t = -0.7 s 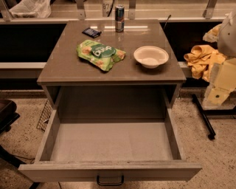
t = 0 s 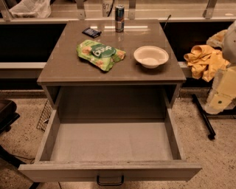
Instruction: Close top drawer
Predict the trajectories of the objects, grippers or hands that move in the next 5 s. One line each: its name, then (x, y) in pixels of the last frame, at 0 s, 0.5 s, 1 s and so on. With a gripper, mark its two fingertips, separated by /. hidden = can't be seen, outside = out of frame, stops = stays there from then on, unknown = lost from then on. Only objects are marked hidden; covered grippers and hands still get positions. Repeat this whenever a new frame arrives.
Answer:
gray top drawer with black handle: (111, 137) (111, 137) (111, 137) (111, 137) (111, 137) (111, 137) (111, 137) (111, 137) (111, 132) (111, 124) (112, 118)
white robot gripper with yellowish fingers: (206, 42)/(210, 45) (210, 85)/(212, 91) (213, 127)/(214, 138) (212, 160)/(212, 171) (204, 172)/(205, 179) (197, 185)/(198, 186) (179, 185)/(179, 188) (161, 180)/(161, 186) (152, 171)/(153, 176) (145, 159)/(145, 163) (139, 151)/(139, 154)

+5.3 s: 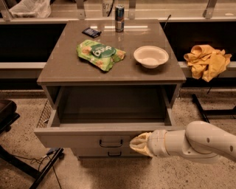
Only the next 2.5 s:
gray top drawer with black handle: (112, 112) (112, 112) (112, 107) (112, 100) (112, 93) (112, 92)
white robot gripper with yellowish fingers: (130, 142)/(130, 146) (129, 142)/(129, 146) (128, 137)/(128, 140) (127, 129)/(127, 133) (126, 121)/(126, 125) (126, 113)/(126, 116)

